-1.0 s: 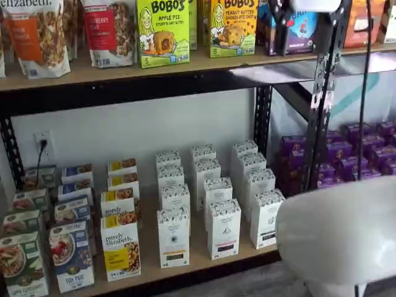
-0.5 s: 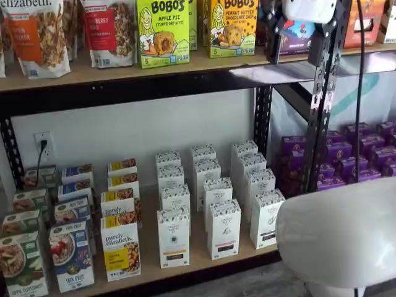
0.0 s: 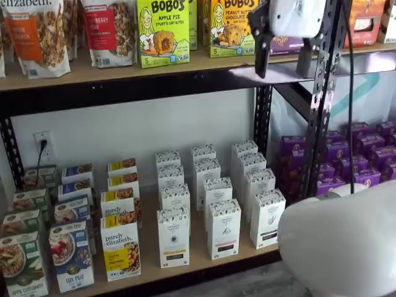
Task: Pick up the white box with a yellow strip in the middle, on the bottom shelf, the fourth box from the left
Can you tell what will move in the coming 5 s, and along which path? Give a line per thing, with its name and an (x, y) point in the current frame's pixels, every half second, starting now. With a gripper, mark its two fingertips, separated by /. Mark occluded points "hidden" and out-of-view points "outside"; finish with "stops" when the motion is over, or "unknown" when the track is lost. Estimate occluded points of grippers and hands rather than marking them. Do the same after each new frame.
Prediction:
gripper: (262, 71)/(299, 73) (248, 87)/(285, 85) (237, 104)/(273, 99) (224, 125)/(258, 119) (204, 141)/(237, 136) (191, 159)/(224, 155) (187, 173)/(218, 169) (182, 181)/(211, 178) (184, 187)/(212, 182) (186, 195)/(213, 190) (184, 202)/(211, 197)

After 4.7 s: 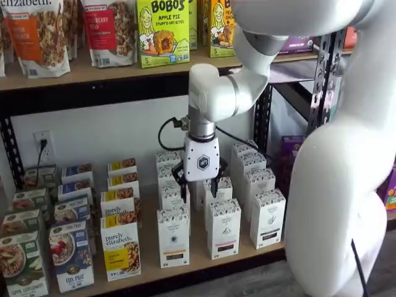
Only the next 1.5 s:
gripper: (186, 198)/(213, 192) (184, 205)/(210, 199) (181, 211)/(207, 206) (179, 215)/(204, 211)

